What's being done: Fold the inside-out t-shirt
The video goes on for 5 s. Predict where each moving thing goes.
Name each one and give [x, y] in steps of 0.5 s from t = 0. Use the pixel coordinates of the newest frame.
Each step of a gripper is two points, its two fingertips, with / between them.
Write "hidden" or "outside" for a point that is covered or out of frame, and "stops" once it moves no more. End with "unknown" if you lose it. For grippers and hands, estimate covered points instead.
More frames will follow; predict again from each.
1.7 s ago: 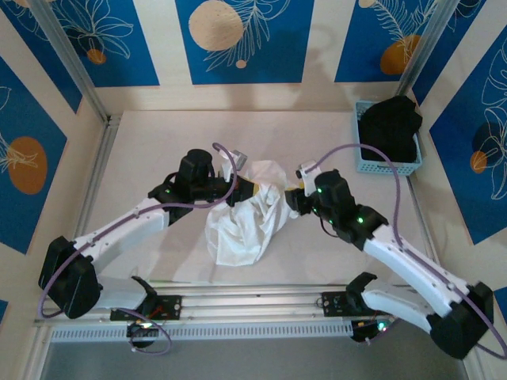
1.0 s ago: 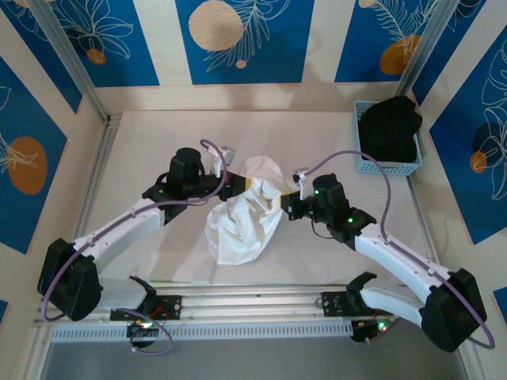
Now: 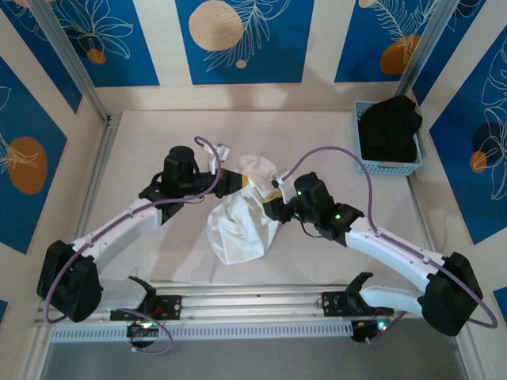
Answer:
white t-shirt: [244, 212] [247, 213] [249, 213] [252, 214] stops
robot's left gripper: [248, 179]/[248, 179] [246, 178]/[246, 178] [231, 173]/[237, 175] [241, 190]/[250, 197] [259, 189]/[265, 195] [267, 191]/[267, 191] [257, 176]/[257, 176] [237, 175]/[237, 175] [221, 185]/[228, 187] [238, 199]/[253, 209] [242, 189]/[247, 191]
robot's right gripper: [265, 203]/[271, 198] [266, 192]/[266, 192] [266, 191]/[266, 191] [268, 187]/[268, 187] [273, 187]/[273, 187] [278, 185]/[278, 185] [281, 184]/[281, 184] [278, 187]/[278, 187] [261, 189]/[261, 189] [260, 184]/[260, 184] [268, 179]/[268, 179]

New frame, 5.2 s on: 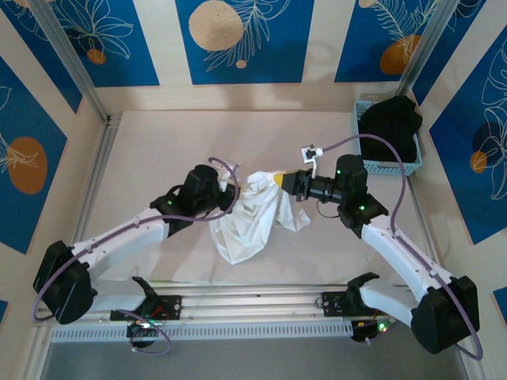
robot's left gripper: [238, 188]/[238, 188] [225, 180]/[225, 180] [244, 185]/[244, 185] [246, 182]/[246, 182] [247, 182]/[247, 182] [245, 182]/[245, 182] [240, 182]/[240, 182] [241, 182]/[241, 182] [237, 182]/[237, 182] [231, 183]/[231, 183] [230, 185]/[230, 185]
robot's right gripper: [276, 177]/[276, 177] [275, 185]/[275, 185] [278, 186]/[279, 185] [274, 196]/[283, 191] [264, 205]/[278, 193] [276, 187]/[277, 186] [270, 194]/[276, 188] [262, 200]/[270, 193] [273, 183]/[273, 183] [285, 176]/[285, 176] [290, 185]/[290, 185]

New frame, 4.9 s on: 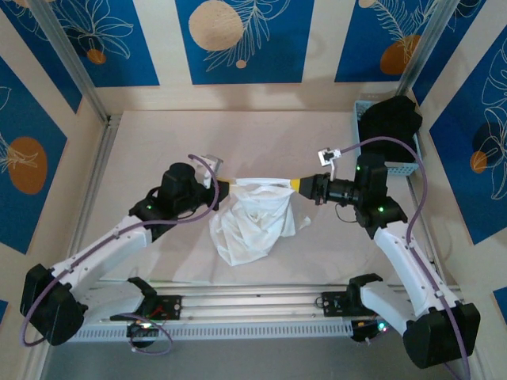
robot's left gripper: [228, 182]/[228, 182] [241, 189]/[241, 189] [243, 189]/[243, 189] [243, 189]/[243, 189] [242, 188]/[242, 188] [221, 192]/[225, 193] [224, 199]/[233, 205] [248, 199]/[254, 209] [254, 202]/[254, 202] [257, 229]/[257, 229] [255, 234]/[258, 246]
robot's right gripper: [292, 181]/[292, 181] [284, 199]/[287, 198] [277, 202]/[286, 194] [265, 213]/[275, 201] [273, 201]/[273, 201] [262, 195]/[262, 195] [257, 187]/[257, 187] [264, 185]/[264, 185] [270, 182]/[270, 182] [280, 179]/[280, 179] [283, 186]/[283, 186]

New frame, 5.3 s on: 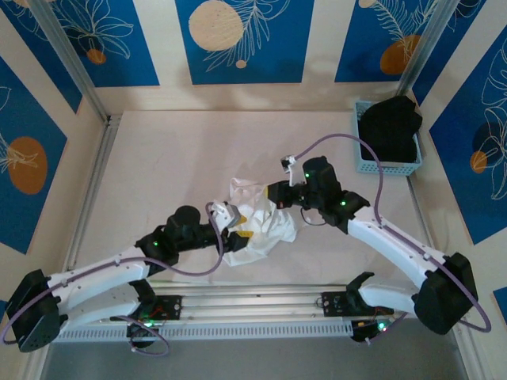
white t-shirt: [252, 222] [254, 219] [254, 220] [254, 219] [260, 217] [268, 221] [267, 221] [265, 216] [255, 186] [245, 156] [246, 207]
robot's left gripper: [246, 220]/[253, 233] [225, 215]/[238, 224] [235, 220]/[243, 228] [247, 219]/[248, 220] [264, 209]/[264, 209] [301, 251]/[304, 263] [211, 199]/[225, 201] [215, 217]/[224, 215] [221, 190]/[221, 190] [195, 127]/[195, 127] [212, 158]/[212, 158]
robot's right gripper: [267, 189]/[267, 189] [258, 180]/[258, 180] [263, 178]/[263, 178] [268, 179]/[268, 179] [282, 163]/[282, 163] [326, 206]/[337, 208] [279, 187]/[295, 186] [257, 185]/[269, 183] [269, 153]/[269, 153] [298, 118]/[298, 118] [263, 193]/[274, 182]

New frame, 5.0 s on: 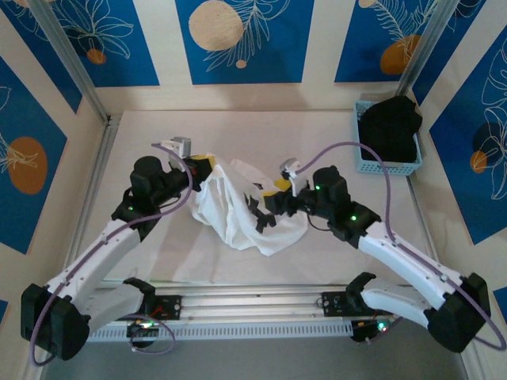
white t-shirt: [246, 207] [243, 207] [239, 198] [235, 190] [244, 194] [254, 202] [257, 204] [258, 203] [254, 202] [250, 203] [250, 205]
robot's left gripper: [212, 158]/[212, 158] [214, 158]/[214, 158] [208, 108]/[208, 108] [244, 93]/[244, 93] [268, 129]/[268, 129] [285, 149]/[286, 151] [253, 176]/[267, 186] [262, 181]/[273, 188] [256, 167]/[256, 167] [250, 167]/[250, 167] [249, 168]/[249, 168]
robot's right gripper: [264, 193]/[275, 183] [238, 196]/[242, 192] [229, 181]/[229, 181] [224, 175]/[224, 175] [252, 198]/[261, 187] [285, 170]/[285, 170] [288, 176]/[288, 176] [290, 176]/[290, 176] [298, 182]/[298, 182] [289, 186]/[299, 182] [270, 195]/[281, 189]

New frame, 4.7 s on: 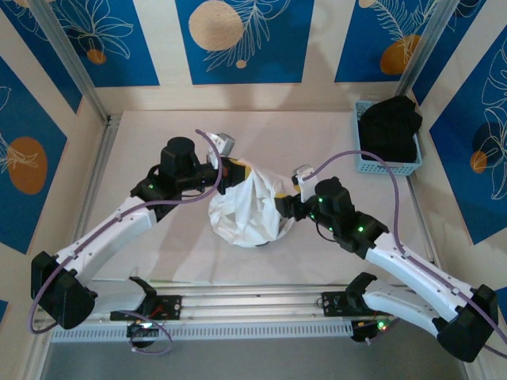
robot's left gripper: [250, 168]/[250, 168] [243, 163]/[243, 163] [225, 157]/[237, 161] [231, 181]/[243, 185] [256, 184]/[256, 184] [252, 182]/[252, 182] [251, 184]/[251, 184] [251, 185]/[251, 185] [237, 175]/[237, 175] [222, 181]/[232, 183] [244, 197]/[252, 204]
robot's right gripper: [278, 195]/[294, 185] [273, 190]/[273, 190] [263, 190]/[263, 190] [266, 186]/[266, 186] [275, 188]/[275, 188] [284, 195]/[292, 190] [272, 205]/[280, 196] [270, 203]/[272, 200] [281, 192]/[281, 192] [271, 189]/[271, 189] [272, 186]/[272, 186]

